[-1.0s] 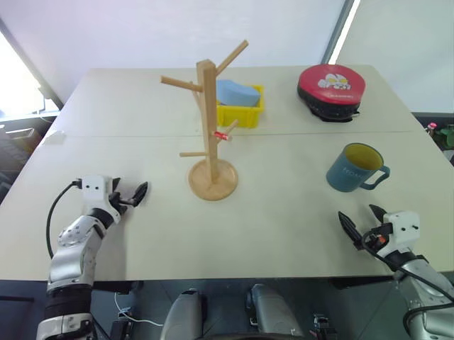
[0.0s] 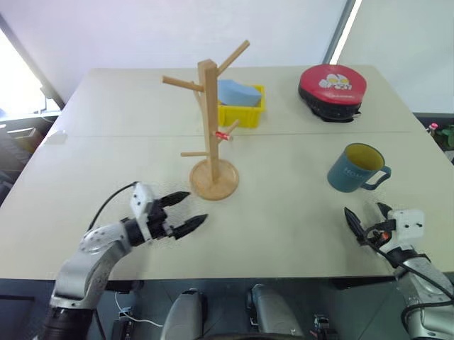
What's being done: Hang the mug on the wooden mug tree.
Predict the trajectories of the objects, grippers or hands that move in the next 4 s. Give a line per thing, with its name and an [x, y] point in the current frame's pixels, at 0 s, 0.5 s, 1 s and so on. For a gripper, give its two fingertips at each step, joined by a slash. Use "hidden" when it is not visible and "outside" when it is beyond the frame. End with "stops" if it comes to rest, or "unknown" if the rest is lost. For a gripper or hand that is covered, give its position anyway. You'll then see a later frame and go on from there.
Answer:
teal mug with yellow interior: [355, 167] [355, 167] [355, 167] [347, 166] [314, 177] [227, 181] [220, 163] [211, 164] [211, 162]
left gripper: [190, 193]/[208, 215] [221, 195]/[236, 225] [223, 197]/[238, 228] [223, 197]/[237, 228] [211, 193]/[227, 222] [173, 181]/[191, 204] [163, 167]/[183, 190] [167, 149]/[183, 177] [169, 149]/[186, 176]
right gripper: [345, 207]/[377, 203] [375, 186]/[413, 188] [370, 181]/[406, 183] [358, 177]/[380, 175] [331, 172]/[337, 168] [246, 155]/[250, 147] [236, 140]/[240, 132] [226, 138]/[229, 132] [224, 140]/[236, 122]

